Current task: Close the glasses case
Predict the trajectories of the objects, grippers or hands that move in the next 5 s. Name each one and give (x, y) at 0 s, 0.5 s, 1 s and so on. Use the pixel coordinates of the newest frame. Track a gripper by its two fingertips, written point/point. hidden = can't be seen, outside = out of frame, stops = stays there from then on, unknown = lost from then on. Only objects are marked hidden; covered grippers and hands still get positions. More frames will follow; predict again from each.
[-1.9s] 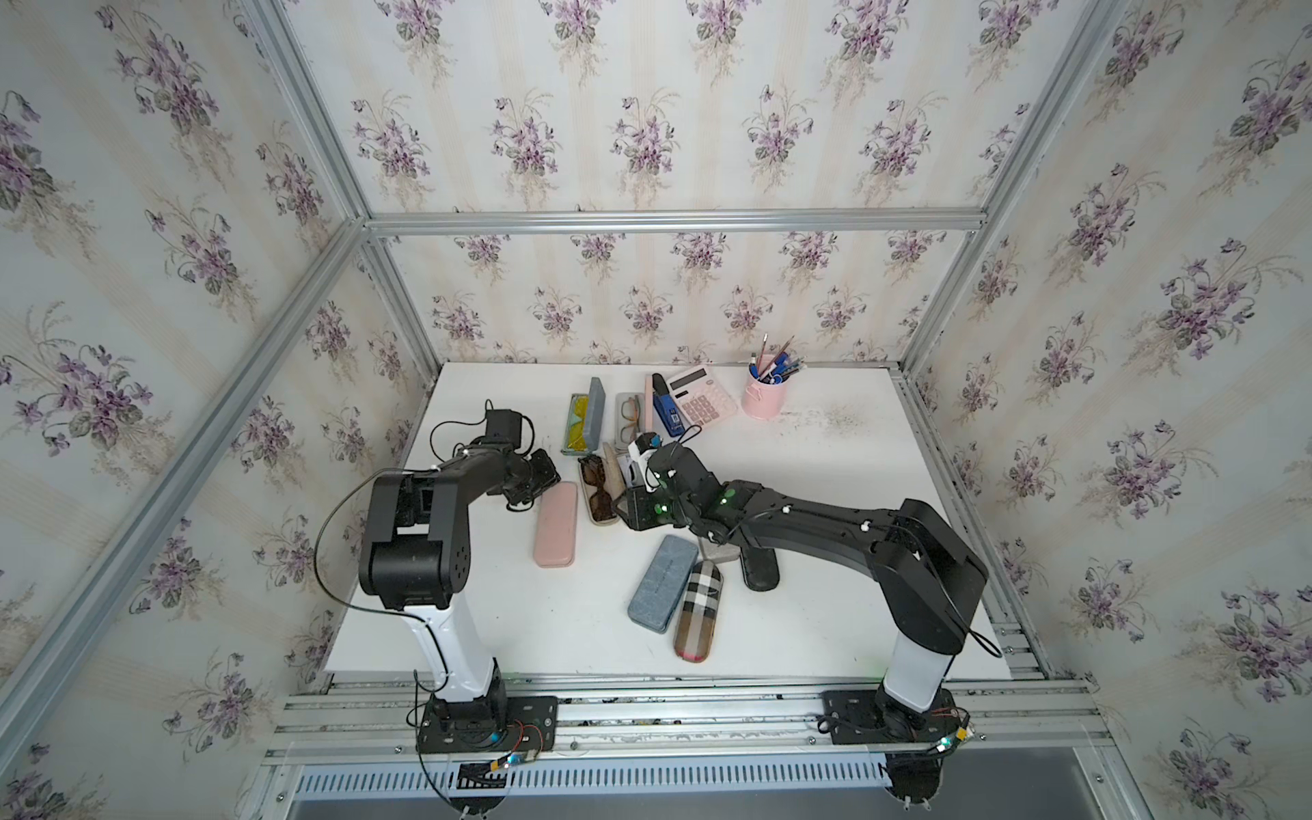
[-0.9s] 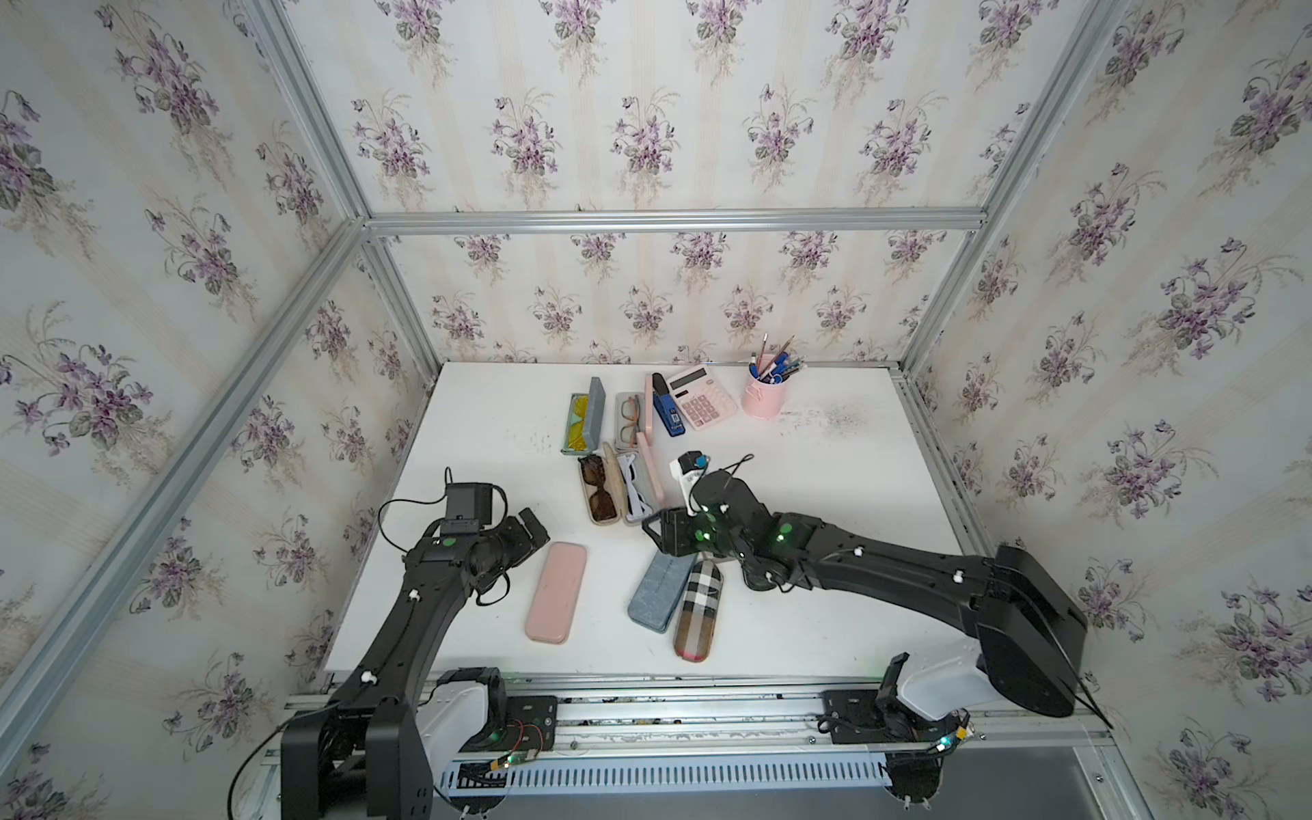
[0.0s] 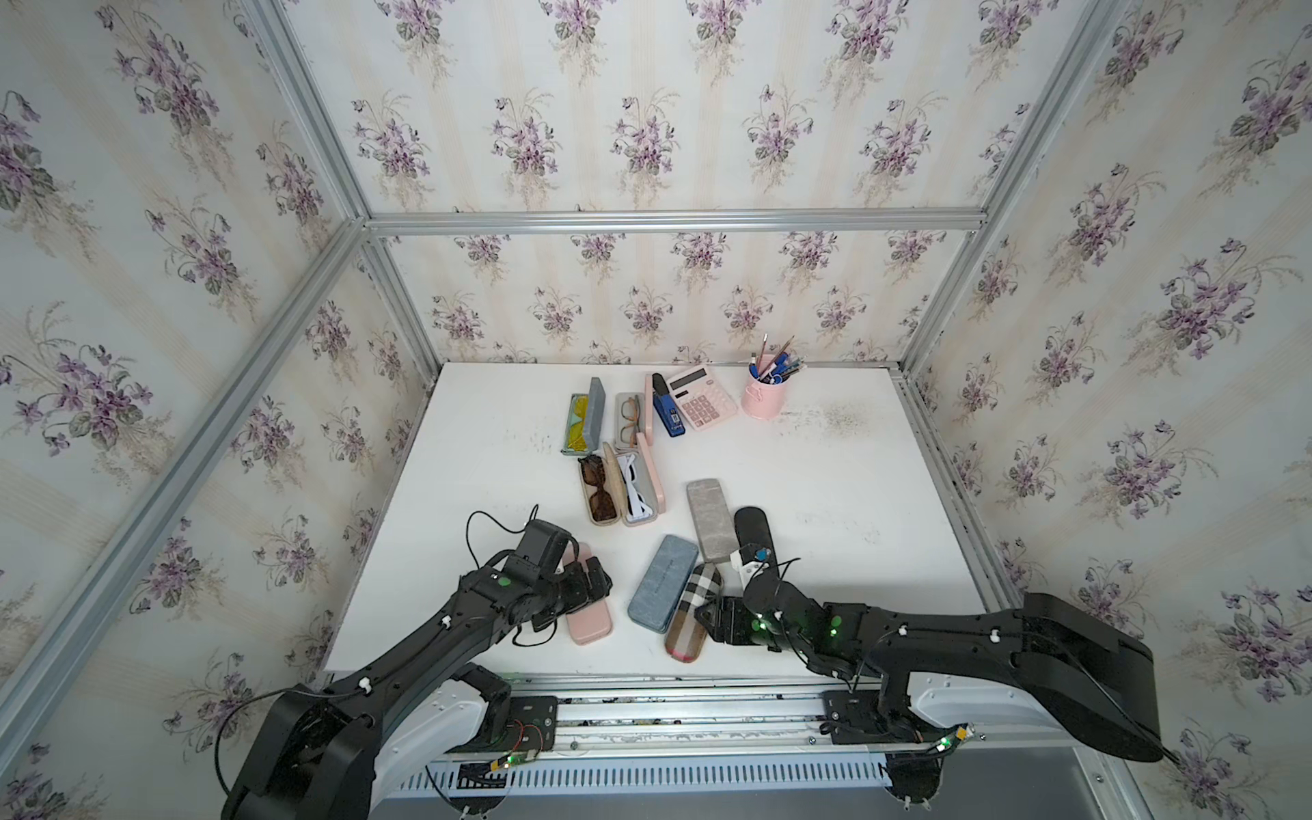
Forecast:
pink glasses case: (582, 592) (609, 584) (630, 586) stops
robot's left gripper: (566, 609)/(611, 585) (593, 595)/(639, 581) (615, 592)/(662, 590) (575, 559)/(624, 547) (563, 522)/(588, 510) (572, 506)/(592, 495) (576, 501)/(591, 493) (577, 500)/(590, 494) (580, 497)/(591, 492) stops
robot's right gripper: (697, 614)/(725, 616) (697, 596)/(725, 599) (697, 583)/(726, 585) (703, 546)/(736, 546) (661, 484)/(688, 482) (649, 475)/(673, 474) (648, 478)/(666, 477) (627, 473)/(644, 471) (617, 482)/(633, 481) (611, 489)/(623, 487) (603, 490)/(612, 488)

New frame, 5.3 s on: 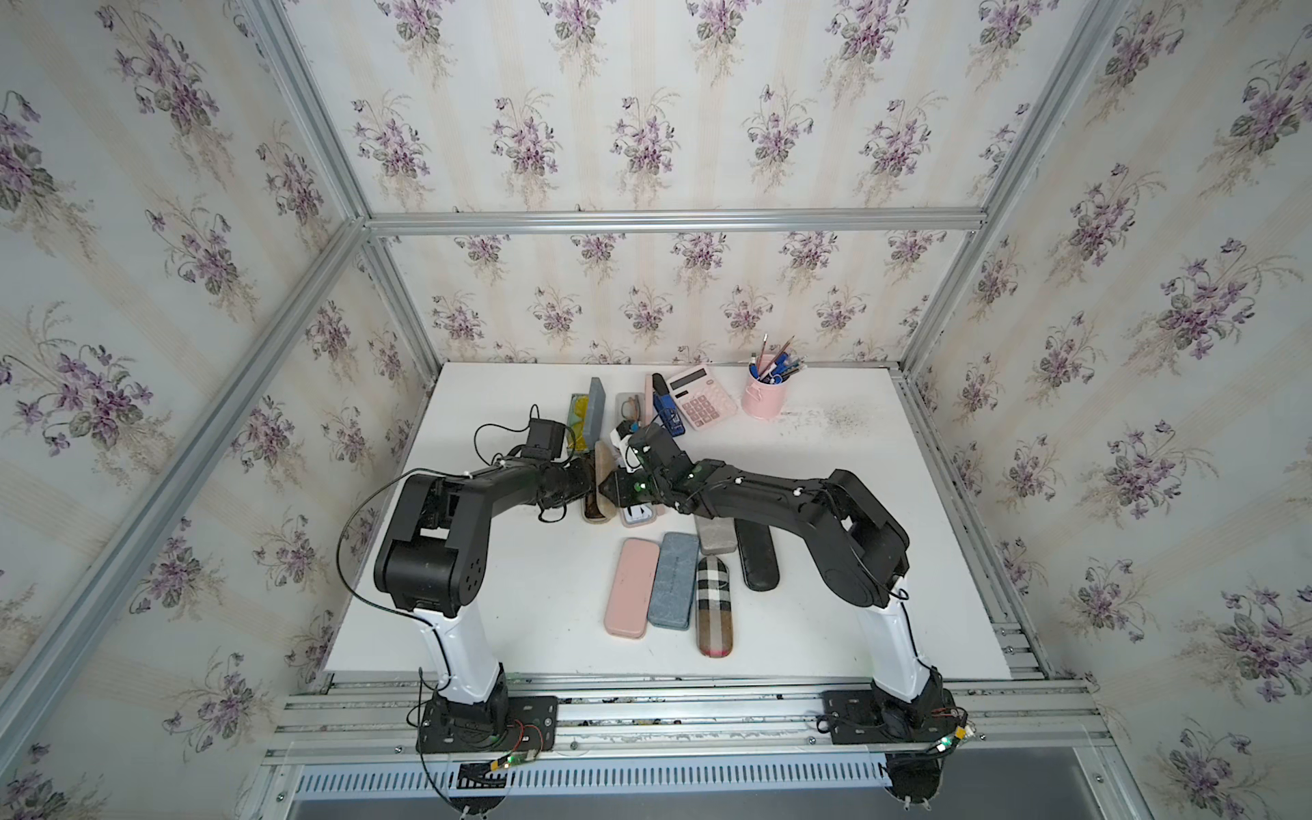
tan case with brown sunglasses: (599, 484) (595, 483) (587, 483) (579, 487) (573, 489) (574, 489) (577, 492) (577, 503) (577, 529) (580, 564) (586, 580)
robot's left gripper: (584, 490)/(590, 487) (570, 501)/(592, 490) (560, 513)/(590, 496) (558, 507)/(591, 485) (529, 513)/(559, 485) (532, 498)/(556, 476) (554, 498)/(574, 480) (560, 524)/(580, 508) (565, 544)/(587, 531) (561, 586)/(586, 574) (573, 610)/(597, 597)
robot's right gripper: (599, 491)/(608, 490) (594, 490)/(602, 488) (589, 488)/(598, 487) (583, 491)/(591, 489) (589, 513)/(598, 511) (591, 502)/(606, 501) (577, 502)/(595, 501) (574, 519)/(589, 517) (573, 557)/(589, 554) (573, 611)/(589, 605) (591, 607)/(611, 600)

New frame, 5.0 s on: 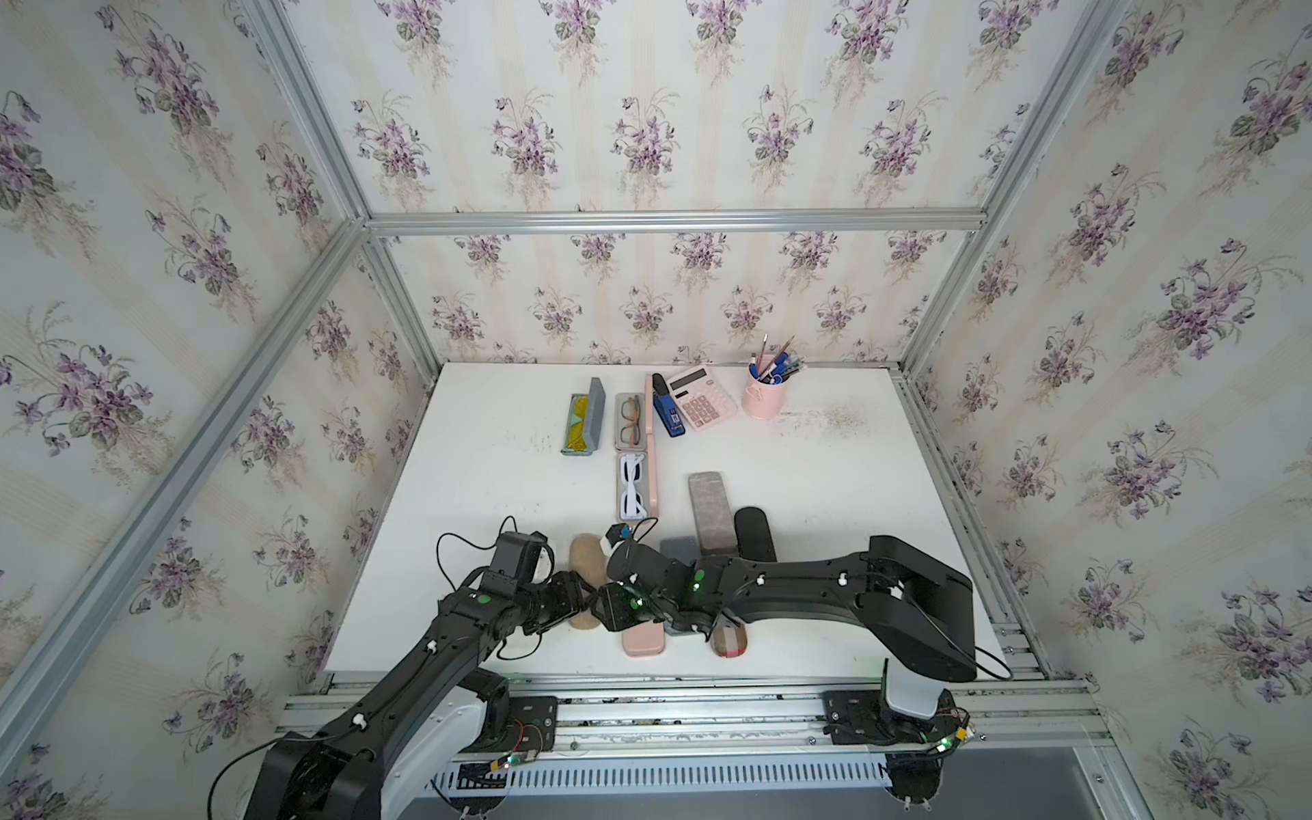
tan case with brown sunglasses: (586, 580) (594, 599) stops
robot's left gripper: (573, 610)/(597, 597) (580, 627)/(604, 615) (579, 630)/(618, 612) (560, 599)/(607, 579) (556, 547)/(603, 526) (589, 502)/(607, 492) (604, 484)/(617, 477) (612, 487)/(622, 483) stops
robot's right gripper: (591, 607)/(611, 600) (602, 577)/(624, 572) (621, 557)/(643, 554) (637, 533)/(659, 531) (650, 500)/(671, 499) (655, 477)/(673, 478) (653, 476)/(668, 477) (654, 479)/(667, 480) (649, 478)/(660, 479) (644, 480)/(653, 480) (633, 482)/(641, 482)

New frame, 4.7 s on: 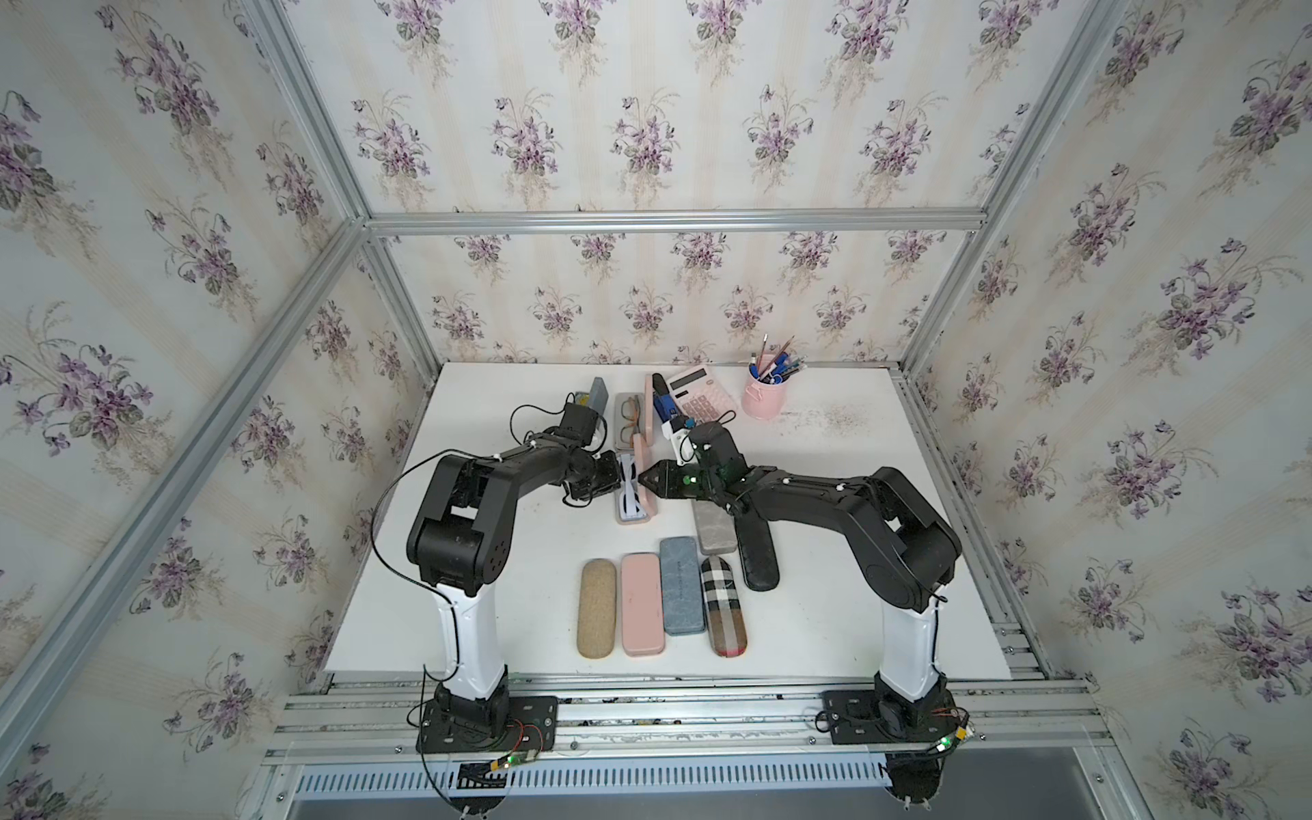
robot's left gripper: (615, 487)/(621, 485) (615, 487)/(620, 485) (598, 487)/(620, 478) (599, 480)/(622, 469) (602, 476)/(638, 464) (593, 489)/(624, 477) (603, 494)/(625, 485) (614, 498)/(632, 492) (622, 515)/(640, 510) (593, 499)/(631, 485) (528, 453)/(559, 429)
robot's right gripper: (638, 480)/(646, 480) (630, 483)/(638, 483) (629, 485)/(636, 485) (629, 494)/(637, 494) (668, 474)/(682, 474) (652, 490)/(668, 490) (631, 494)/(644, 495) (633, 499)/(645, 500) (642, 514)/(655, 514) (636, 489)/(652, 488) (605, 438)/(622, 439)

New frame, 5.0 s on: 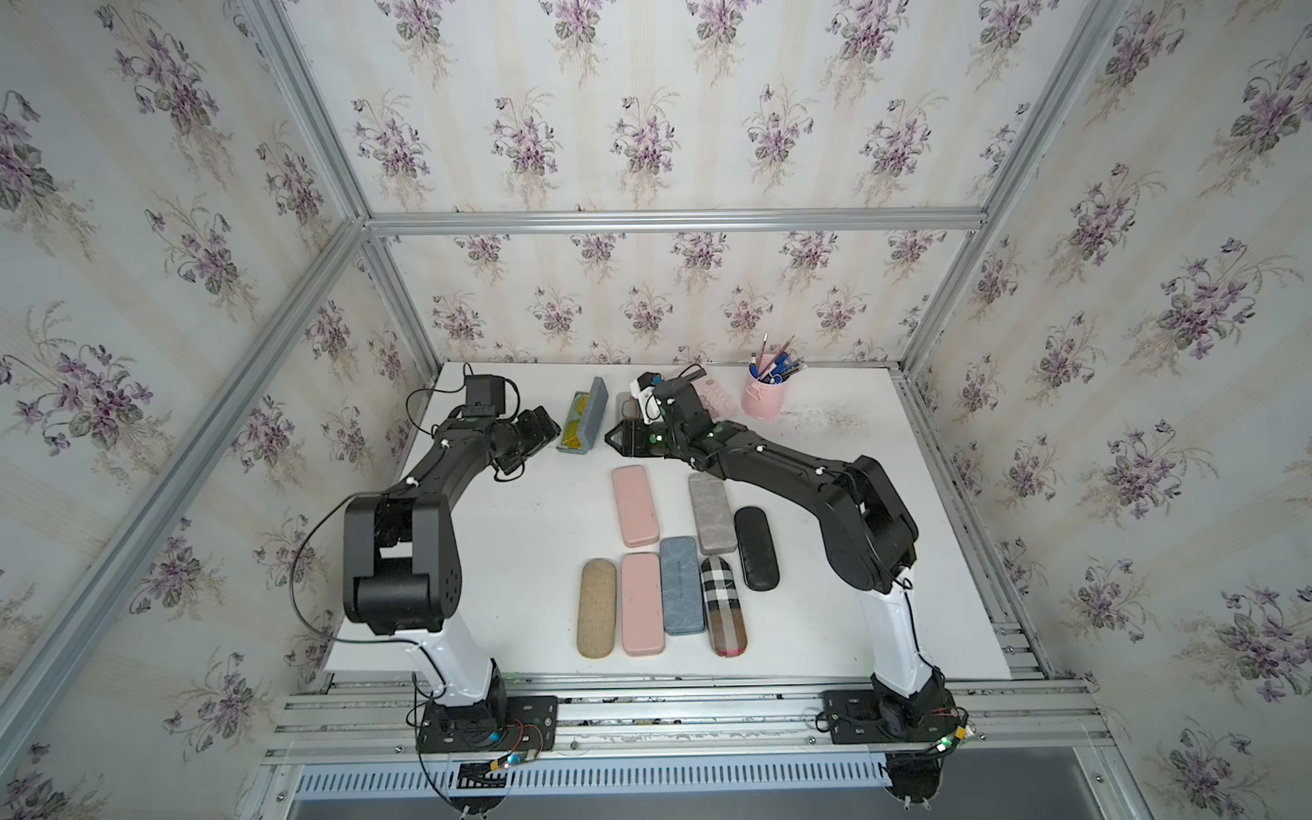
grey-blue case with yellow glasses: (584, 418) (584, 418) (584, 418) (584, 418) (582, 419) (579, 421) (581, 429) (589, 442) (594, 459) (594, 491) (594, 505)
robot's left gripper: (528, 453)/(559, 429) (533, 434)/(554, 418) (550, 436)/(571, 421) (546, 439)/(569, 424) (545, 444)/(568, 431) (557, 450)/(570, 444) (569, 459)/(576, 457) (578, 471)/(580, 470) (585, 500)/(587, 499) (588, 530)/(598, 529) (556, 536)/(591, 529)
robot's right gripper: (605, 438)/(622, 439) (587, 428)/(603, 431) (582, 432)/(598, 435) (585, 439)/(601, 442) (585, 433)/(601, 436) (589, 440)/(605, 443) (597, 448)/(613, 450) (603, 452)/(619, 453) (611, 459)/(627, 460) (605, 471)/(621, 471) (603, 472)/(620, 472)

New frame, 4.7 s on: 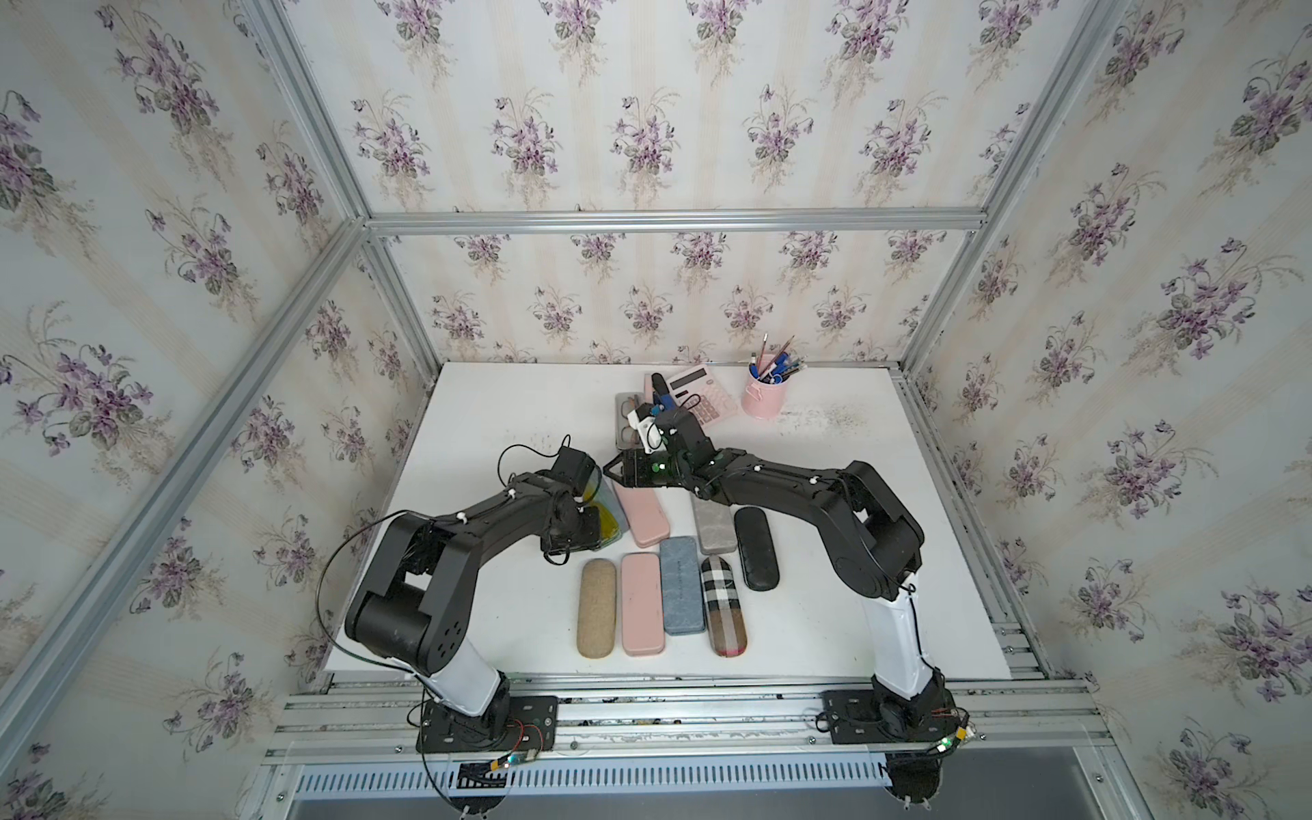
robot's left gripper: (573, 546)/(596, 542) (546, 529)/(571, 521) (553, 535)/(564, 529) (559, 524)/(570, 518) (563, 519)/(572, 514) (564, 518)/(572, 514) (566, 515)/(574, 511) (558, 505)/(569, 499) (549, 458)/(586, 442) (584, 435)/(605, 425) (592, 432)/(613, 421)
robot's right gripper: (604, 471)/(620, 471) (605, 476)/(622, 475) (609, 486)/(624, 485) (604, 489)/(617, 488) (600, 494)/(610, 493) (593, 495)/(602, 494) (593, 505)/(601, 504) (594, 504)/(602, 502) (615, 460)/(631, 459) (634, 430)/(653, 432) (638, 416)/(661, 419)

